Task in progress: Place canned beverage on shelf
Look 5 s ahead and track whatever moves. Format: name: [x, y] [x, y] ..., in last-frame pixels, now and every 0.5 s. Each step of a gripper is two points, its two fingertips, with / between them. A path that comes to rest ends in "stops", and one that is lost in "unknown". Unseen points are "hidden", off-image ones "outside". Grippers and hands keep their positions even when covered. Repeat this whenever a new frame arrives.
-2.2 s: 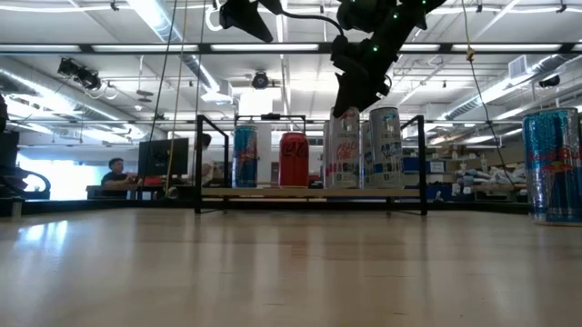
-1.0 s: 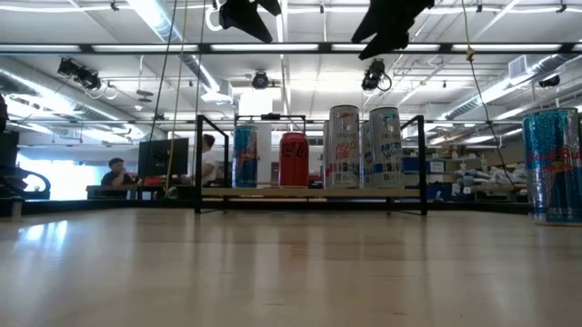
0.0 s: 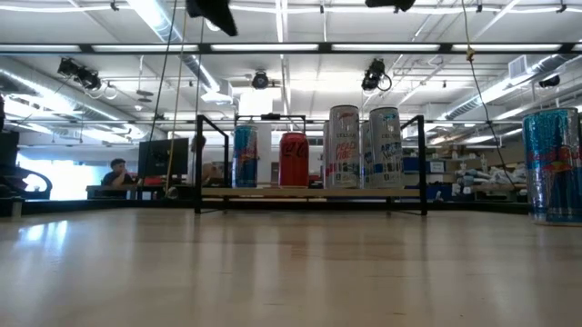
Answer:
robot's left gripper: [232, 34]/outside outside outside outside outside outside outside outside outside outside outside
robot's right gripper: outside/[369, 6] outside/[368, 1] outside/[368, 1] outside outside outside outside outside outside outside outside

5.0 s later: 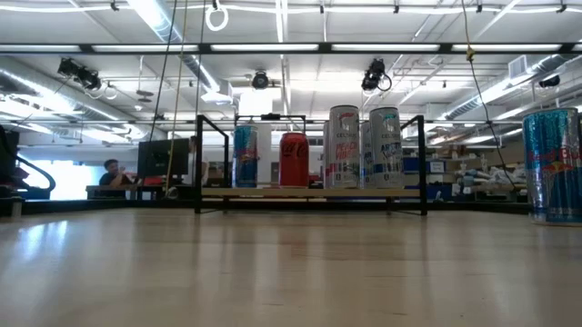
red Coca-Cola can: hidden hidden hidden hidden hidden hidden hidden hidden [25, 80] [144, 107] [248, 97]
robot's left gripper: outside outside outside outside outside outside outside outside outside [161, 99]/[162, 57] [248, 88]/[259, 63]

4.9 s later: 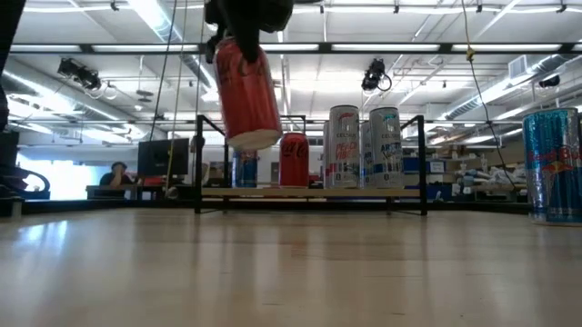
red Coca-Cola can: [247, 94] [251, 113] [254, 132] [255, 149] [249, 152] stops
robot's left gripper: [240, 90]/[251, 62] [251, 98]/[260, 83] [256, 112]/[261, 101] [252, 140]/[256, 132] [247, 143]/[252, 135] [249, 142]/[254, 135] [247, 146]/[252, 139] [248, 147]/[253, 140] stops
robot's right gripper: outside outside outside/[327, 10] outside/[323, 20] stops

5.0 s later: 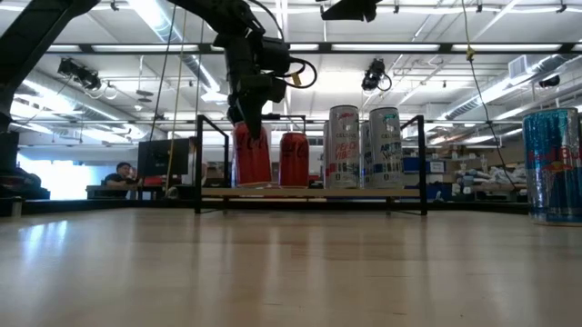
robot's left gripper: [250, 147]/[257, 139] [249, 148]/[257, 139] [250, 144]/[257, 136] [249, 117]/[257, 106] [229, 89]/[237, 74] [210, 67]/[218, 47] [200, 54]/[208, 33] stops
robot's right gripper: outside/[323, 19] outside/[323, 19] outside/[323, 19] outside/[323, 19] outside/[317, 8] outside/[298, 5] [266, 59]/[278, 60] [256, 104]/[266, 105] [251, 113]/[263, 116] [248, 96]/[257, 102] [244, 112]/[253, 116]

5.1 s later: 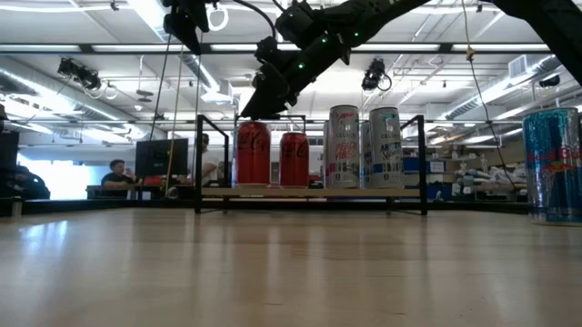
red Coca-Cola can: [253, 154] [253, 154] [253, 154] [273, 152] [288, 140] [290, 107] [295, 128] [294, 138] [293, 146] [291, 149] [290, 152]
robot's right gripper: [244, 113]/[253, 117] [248, 127]/[257, 131] [251, 129]/[258, 132] [268, 123]/[275, 126] [282, 110]/[289, 116] [291, 77]/[297, 86] [294, 102]/[301, 109] [293, 113]/[300, 118] [291, 119]/[297, 121] stops

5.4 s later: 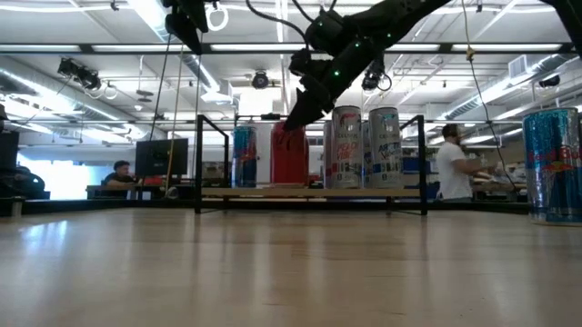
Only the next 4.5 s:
robot's right gripper: [286, 127]/[291, 129] [284, 125]/[289, 127] [283, 124]/[289, 126] [281, 121]/[288, 123] [280, 100]/[287, 104] [295, 85]/[301, 86] [345, 52]/[346, 58] [417, 55]/[415, 67] [497, 49]/[495, 67] [541, 62]/[543, 82]

